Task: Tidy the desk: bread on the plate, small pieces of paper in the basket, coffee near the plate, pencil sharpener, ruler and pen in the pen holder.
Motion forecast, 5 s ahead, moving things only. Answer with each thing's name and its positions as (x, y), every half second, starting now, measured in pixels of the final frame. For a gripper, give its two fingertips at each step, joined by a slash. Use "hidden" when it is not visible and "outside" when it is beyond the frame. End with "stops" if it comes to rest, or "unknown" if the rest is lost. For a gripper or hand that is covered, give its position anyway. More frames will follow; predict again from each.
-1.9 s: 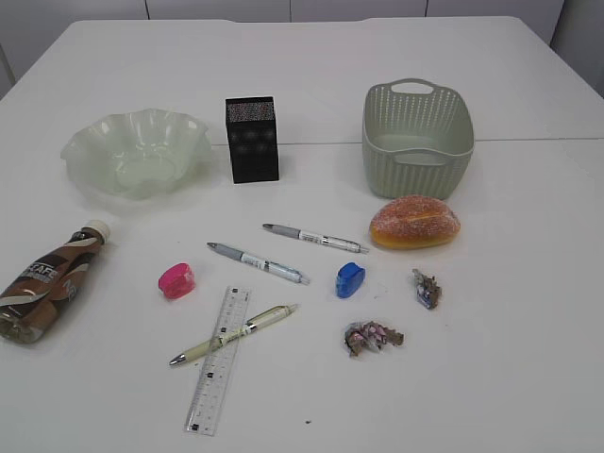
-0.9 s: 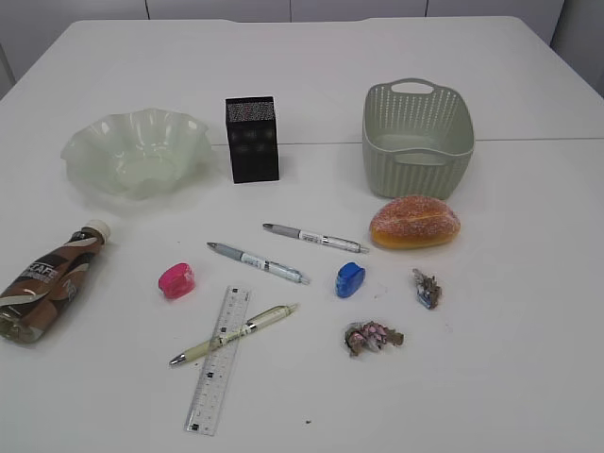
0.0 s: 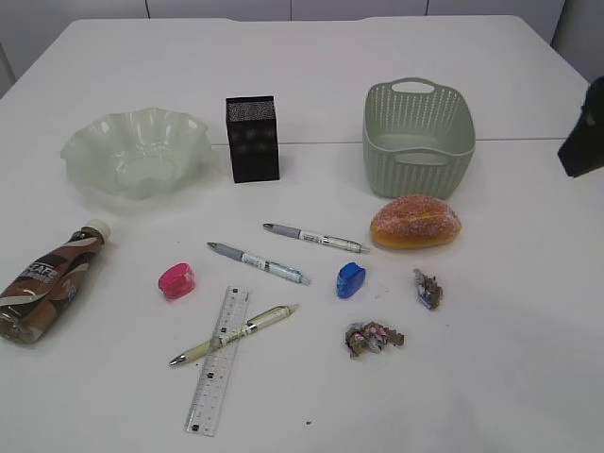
robot's right gripper: (576, 166)/outside (529, 199)/(543, 156) (488, 201)/(494, 158) (441, 189)/(457, 152) (416, 212)/(439, 177) (440, 210)/(442, 168) (448, 243)/(440, 202) (436, 231)/(429, 193) (434, 241)/(426, 203) (424, 231)/(421, 194) (418, 232)/(417, 195)

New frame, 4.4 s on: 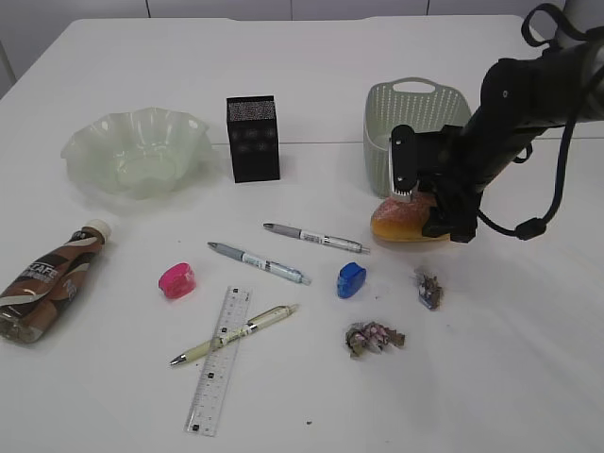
sugared bread roll: (413, 217) (411, 216) (411, 218) (412, 221) (419, 236) (427, 241) (420, 197) (385, 132) (351, 67) (316, 12) (291, 5)
robot's left gripper: outside outside outside outside outside outside outside outside (23, 113)/(53, 81) (101, 1)/outside outside
robot's right gripper: (427, 234)/(422, 197) (422, 231)/(420, 194) (418, 230)/(417, 201) (421, 228)/(420, 215) (427, 242)/(428, 230) (435, 254)/(438, 244) (431, 195)/(441, 189) (389, 122)/(401, 123) (355, 32)/(367, 37) outside outside

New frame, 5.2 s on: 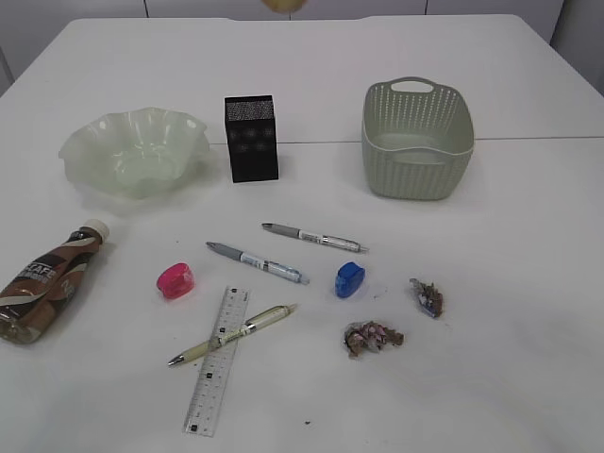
sugared bread roll: (283, 3) (274, 3) (273, 3) (273, 3) (271, 2) (253, 5) (226, 9) (198, 16) (157, 35) (116, 55) (95, 76)
robot's left gripper: outside outside outside outside outside outside outside outside (161, 23)/(171, 11) (100, 37)/(116, 33) (95, 47)/(111, 45)
robot's right gripper: outside outside outside outside outside outside outside outside (439, 70)/(489, 60) (447, 69)/(497, 60) (446, 68)/(498, 62)

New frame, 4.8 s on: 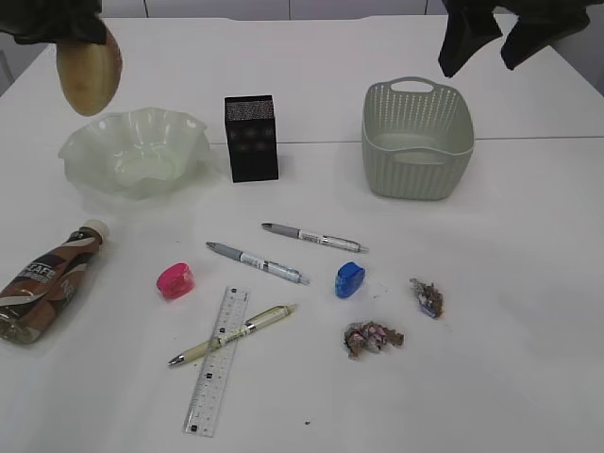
sugared bread roll: (89, 68) (108, 94) (122, 117) (129, 137) (140, 150) (150, 152) (149, 151) stops
robot's left gripper: (87, 38)/(104, 36) (116, 69)/(130, 68) (116, 95)/(138, 94) (110, 100)/(145, 99) (109, 101)/(149, 101) (84, 90)/(126, 95) (58, 81)/(103, 81) (38, 61)/(84, 57) outside outside outside
robot's right gripper: (446, 68)/(498, 62) (446, 68)/(498, 62) (444, 67)/(496, 63) (436, 65)/(488, 64) (435, 65)/(488, 64) (429, 63)/(481, 64) (432, 54)/(485, 56) outside (508, 147)/(573, 152) (481, 213)/(542, 208) (440, 258)/(494, 248)

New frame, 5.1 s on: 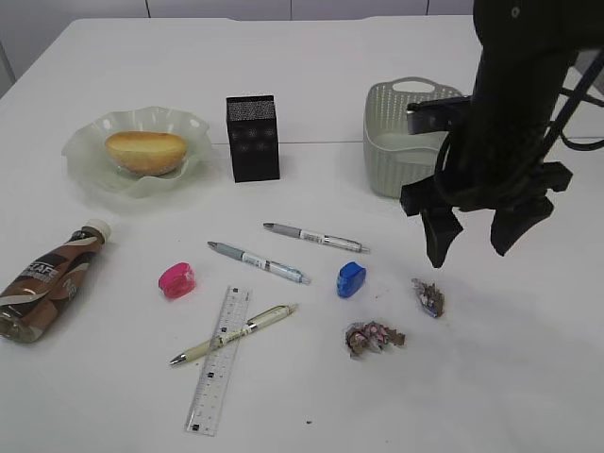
small grey crumpled paper: (428, 297) (428, 297) (428, 297) (428, 297) (428, 297) (429, 297) (430, 298) (428, 297) (419, 225) (396, 99) (409, 101)
robot's right gripper: (438, 262)/(491, 251) (415, 274)/(464, 264) (405, 293)/(451, 283) (405, 303)/(449, 292) (405, 302)/(449, 291) (404, 303)/(449, 291) (405, 310)/(449, 299) (425, 305)/(427, 304) (417, 234)/(417, 234) (396, 99)/(396, 99) (413, 105)/(413, 105)

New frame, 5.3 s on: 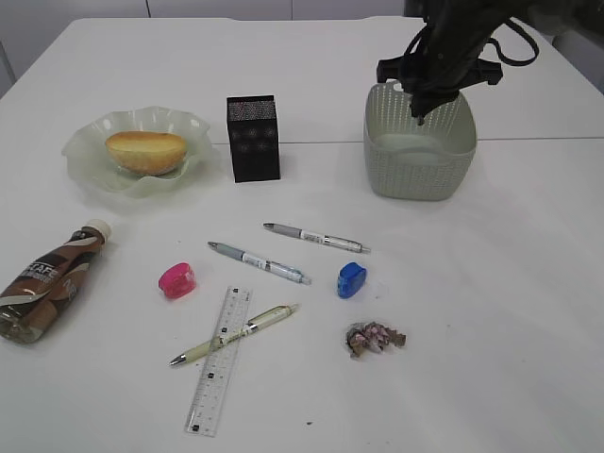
robot's right gripper: (416, 111)/(417, 111) (398, 99)/(433, 98) (406, 82)/(444, 83) (394, 77)/(435, 80) (391, 179)/(440, 176) (359, 284)/(403, 266) (354, 319)/(393, 300) (343, 331)/(382, 313) (340, 329)/(379, 311) (345, 340)/(384, 321) (351, 351)/(382, 336)

